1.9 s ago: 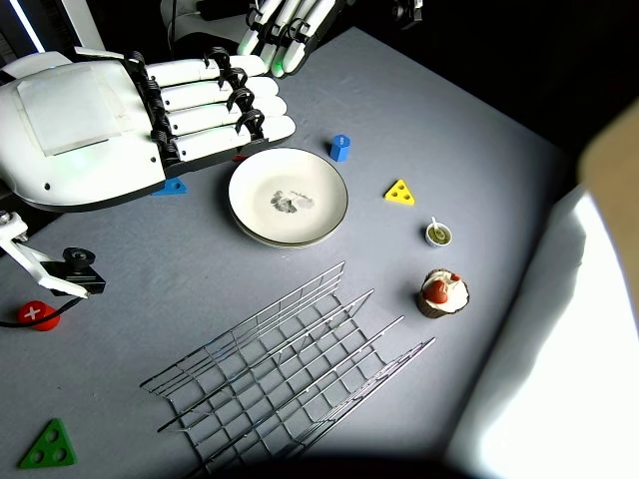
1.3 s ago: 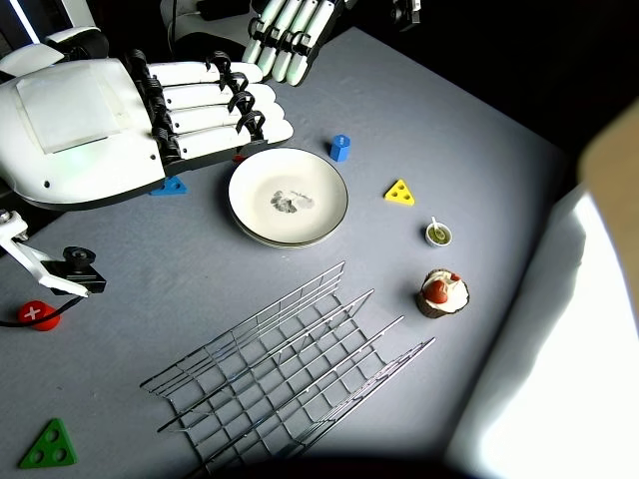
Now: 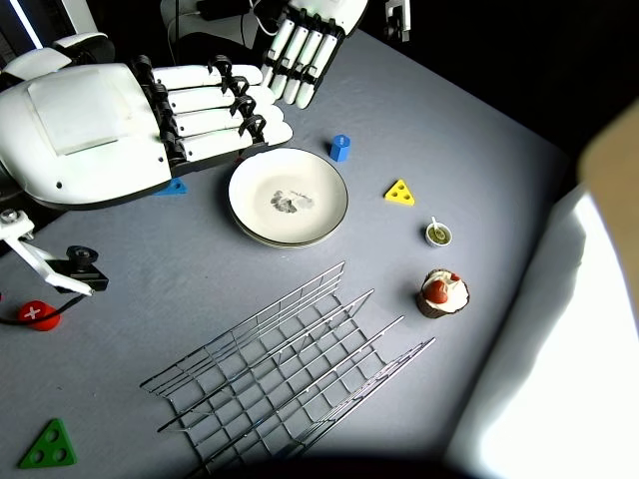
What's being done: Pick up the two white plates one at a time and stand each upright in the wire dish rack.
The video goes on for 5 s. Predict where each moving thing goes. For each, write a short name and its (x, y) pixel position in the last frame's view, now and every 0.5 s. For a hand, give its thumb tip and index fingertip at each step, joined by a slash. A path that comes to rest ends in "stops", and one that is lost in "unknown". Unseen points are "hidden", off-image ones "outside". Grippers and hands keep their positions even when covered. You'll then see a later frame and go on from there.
white plate with dark rim and central flower print: (289, 197) (289, 197) (289, 197) (289, 197) (289, 197) (289, 197) (289, 197) (289, 197) (287, 196) (285, 199) (276, 213)
left robot hand: (110, 44)/(262, 74) (121, 72)/(264, 94) (130, 71)/(268, 91) (128, 60)/(266, 85) (122, 51)/(262, 77) (123, 52)/(263, 80) (125, 55)/(262, 75) (127, 57)/(261, 74) (125, 63)/(258, 80) (122, 70)/(254, 83) (125, 87)/(252, 90)
right robot hand: (250, 0)/(264, 87) (262, 6)/(276, 97) (267, 18)/(281, 106) (263, 48)/(278, 127) (270, 67)/(296, 144) (268, 72)/(293, 150) (266, 81)/(292, 161) (266, 86)/(293, 165) (259, 87)/(284, 167) (254, 91)/(276, 172) (247, 105)/(267, 192)

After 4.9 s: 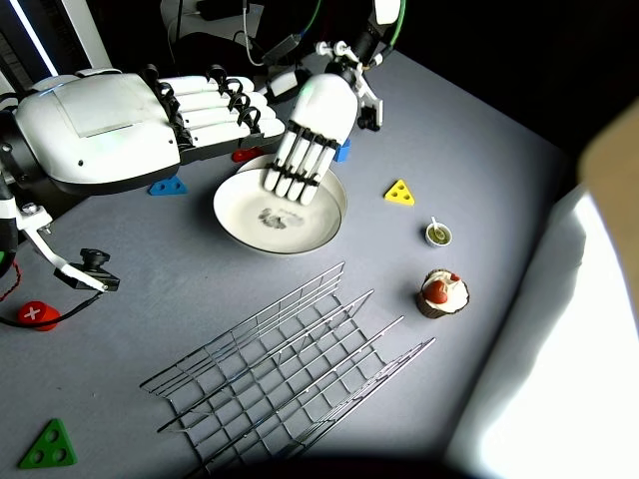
white plate with dark rim and central flower print: (278, 212) (272, 221) (272, 221) (273, 222) (274, 223) (274, 222) (273, 219) (270, 212) (276, 199) (286, 169) (303, 116)
left robot hand: (121, 78)/(253, 85) (140, 126)/(250, 112) (164, 187)/(261, 147) (188, 247)/(272, 183) (204, 259)/(281, 195) (220, 259)/(289, 200) (231, 253)/(292, 196) (229, 239)/(280, 191) (240, 214)/(281, 170) (257, 170)/(299, 122) (272, 108)/(327, 65)
right robot hand: (250, 102)/(269, 190) (237, 116)/(261, 201) (235, 119)/(260, 199) (233, 123)/(259, 198) (233, 124)/(259, 198) (233, 123)/(259, 197) (234, 121)/(261, 196) (234, 119)/(263, 197) (246, 110)/(285, 194) (275, 89)/(317, 179) (305, 70)/(333, 164)

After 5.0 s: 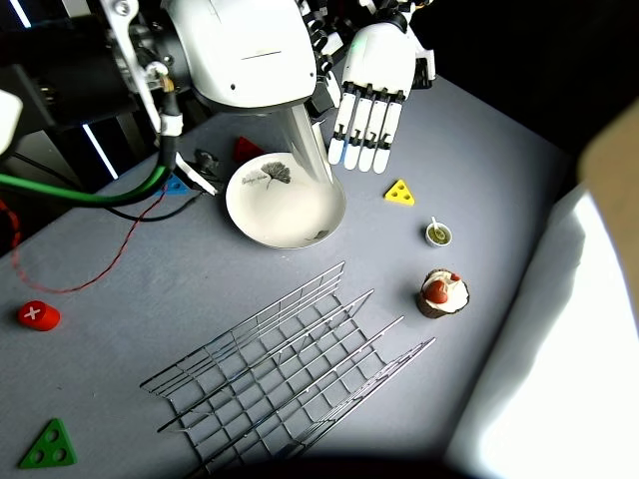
white plate with dark rim and central flower print: (303, 116) (321, 142) (333, 188) (344, 234) (351, 275) (342, 317) (330, 351) (318, 367) (308, 367) (304, 371) (304, 378)
left robot hand: (272, 108)/(327, 65) (285, 115)/(357, 65) (296, 156)/(379, 122) (309, 195)/(399, 178) (327, 224)/(414, 234) (331, 269)/(406, 293) (319, 307)/(388, 342) (305, 325)/(366, 360) (299, 328)/(355, 355) (294, 332)/(349, 357) (302, 329)/(360, 358)
right robot hand: (305, 70)/(333, 164) (315, 72)/(353, 158) (315, 81)/(358, 158) (315, 89)/(362, 158) (316, 89)/(362, 158) (317, 89)/(363, 158) (314, 87)/(363, 157) (312, 85)/(362, 155) (310, 84)/(359, 155) (310, 84)/(358, 154) (303, 77)/(347, 150)

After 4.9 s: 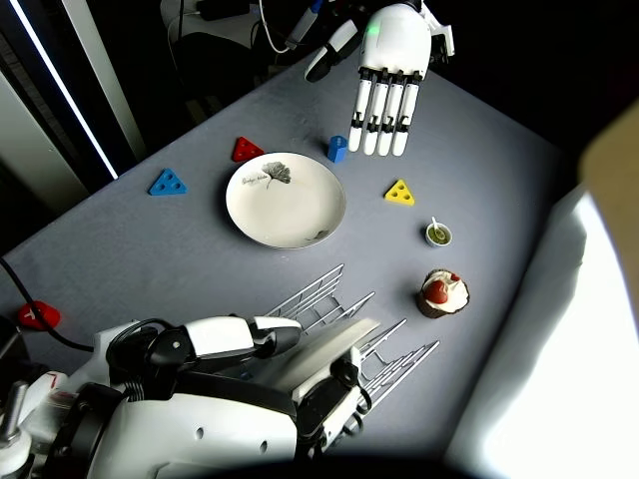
white plate with ginkgo leaf print: (286, 201) (286, 201) (286, 201) (286, 201) (286, 201) (286, 201) (286, 201) (290, 197) (295, 191) stops
left robot hand: (301, 332)/(353, 355) (307, 314)/(388, 368) (310, 268)/(414, 333) (312, 203)/(435, 267) (301, 149)/(438, 206) (243, 136)/(372, 166) (208, 141)/(329, 146) (210, 163)/(322, 155) (208, 172)/(317, 162) (213, 193)/(304, 173) (231, 193)/(310, 163)
right robot hand: (307, 79)/(352, 151) (288, 71)/(324, 146) (275, 70)/(306, 145) (265, 74)/(295, 148) (256, 77)/(286, 150) (255, 80)/(289, 152) (253, 83)/(289, 155) (251, 84)/(286, 160) stops

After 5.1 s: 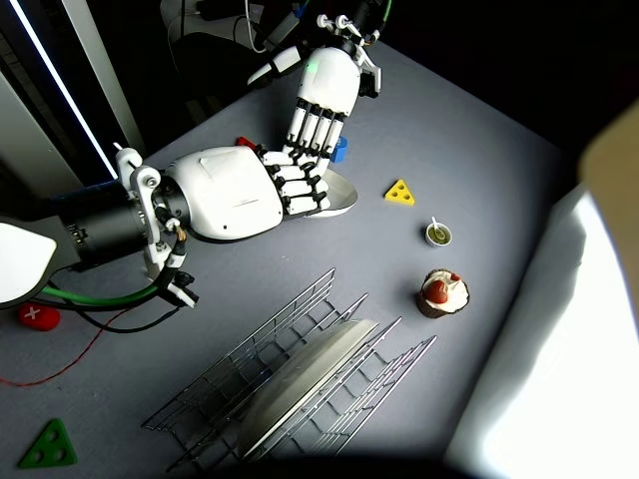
white plate with ginkgo leaf print: (297, 187) (297, 188) (297, 193) (293, 179) (297, 177) (305, 170) (321, 155) (333, 137) (343, 155) (346, 196) (336, 220)
left robot hand: (235, 192)/(313, 160) (250, 195)/(310, 157) (260, 208)/(312, 168) (260, 198)/(302, 155) (268, 185)/(309, 146) (277, 164)/(324, 127) (291, 142)/(345, 106) (301, 118)/(365, 80) (311, 130)/(388, 100) (312, 169)/(402, 153) (300, 198)/(401, 190)
right robot hand: (249, 83)/(285, 164) (250, 84)/(285, 164) (249, 83)/(285, 164) (252, 84)/(291, 160) (270, 72)/(317, 150) (290, 59)/(344, 135) (300, 50)/(356, 124) (300, 44)/(359, 117) (300, 40)/(349, 111) (301, 40)/(346, 107) (297, 41)/(337, 109)

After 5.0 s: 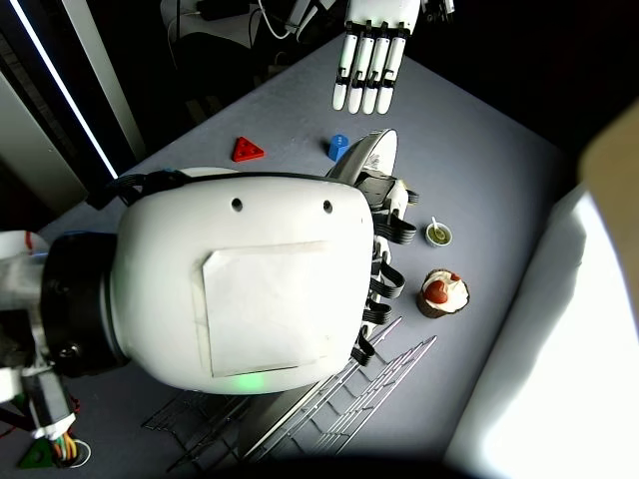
white plate with dark rim and central flower print: (305, 386) (305, 386) (305, 386) (305, 386) (305, 386) (305, 386) (302, 384) (323, 389) (318, 389) (316, 389) (312, 388)
white plate with ginkgo leaf print: (336, 220) (323, 238) (318, 227) (318, 252) (301, 281) (281, 305) (273, 319) (292, 326) stops
left robot hand: (300, 198)/(401, 190) (285, 217)/(387, 211) (280, 205)/(378, 199) (291, 222)/(380, 234) (277, 249)/(354, 267) (249, 279)/(323, 295) (241, 292)/(308, 307) (268, 296)/(337, 314) (284, 284)/(364, 303) (289, 247)/(382, 294) (272, 152)/(417, 210)
right robot hand: (297, 41)/(337, 109) (300, 53)/(339, 122) (283, 54)/(326, 124) (298, 50)/(334, 119) (299, 44)/(349, 109) (294, 43)/(343, 112) (290, 44)/(338, 113) stops

